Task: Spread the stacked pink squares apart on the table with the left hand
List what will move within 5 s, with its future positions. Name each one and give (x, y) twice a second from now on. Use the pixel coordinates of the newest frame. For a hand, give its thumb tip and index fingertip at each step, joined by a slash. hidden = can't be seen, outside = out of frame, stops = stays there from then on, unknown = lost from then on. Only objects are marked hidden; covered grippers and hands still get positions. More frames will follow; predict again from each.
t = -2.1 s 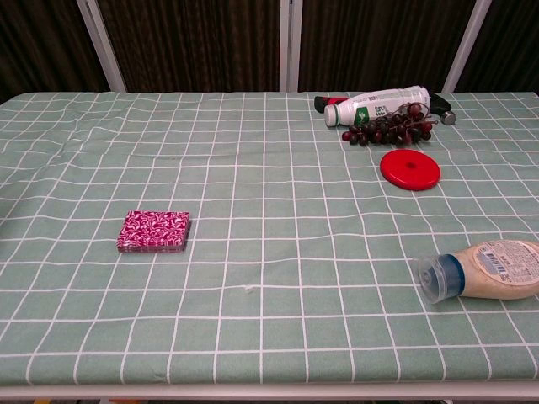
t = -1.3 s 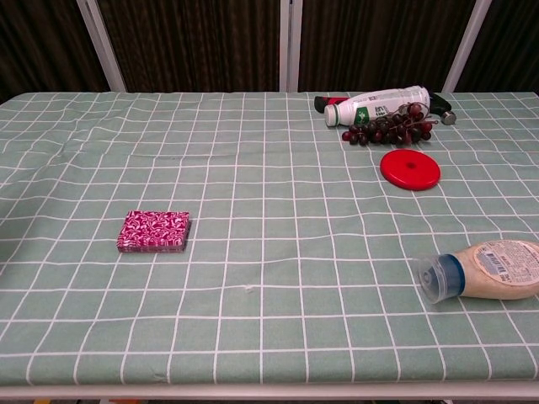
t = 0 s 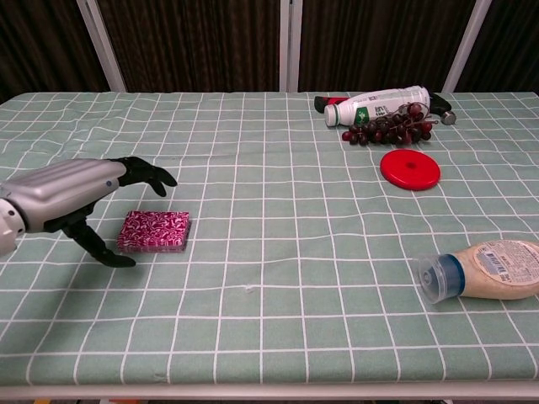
pink patterned card: (154, 229) (154, 229) (154, 229) (155, 228) (154, 229) (154, 227) (148, 213) (127, 186) (108, 174) (115, 192) (115, 192)
left robot hand: (135, 263)/(164, 195) (147, 258)/(168, 205) (152, 250)/(168, 209) (154, 249)/(168, 210) (155, 249)/(166, 211) (156, 246)/(163, 210) (150, 232)/(157, 196) (130, 205)/(135, 171) (111, 189)/(116, 156) (116, 203)/(132, 155) (135, 227)/(156, 173)

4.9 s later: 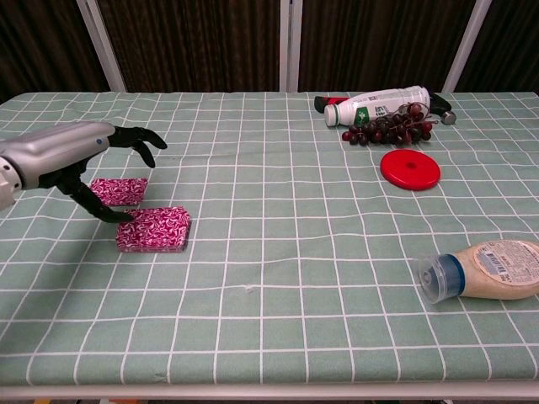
pink patterned card stack: (154, 231) (154, 231) (154, 231) (154, 231) (154, 231) (153, 230) (153, 226) (144, 213) (111, 209) (63, 231) (50, 246)
left robot hand: (133, 218)/(153, 167) (142, 249)/(160, 192) (146, 258)/(161, 206) (150, 258)/(161, 212) (152, 253)/(159, 212) (152, 249)/(158, 210) (154, 245)/(158, 207) (145, 234)/(148, 195) (113, 231)/(116, 190) (64, 253)/(70, 211) (49, 267)/(56, 226)

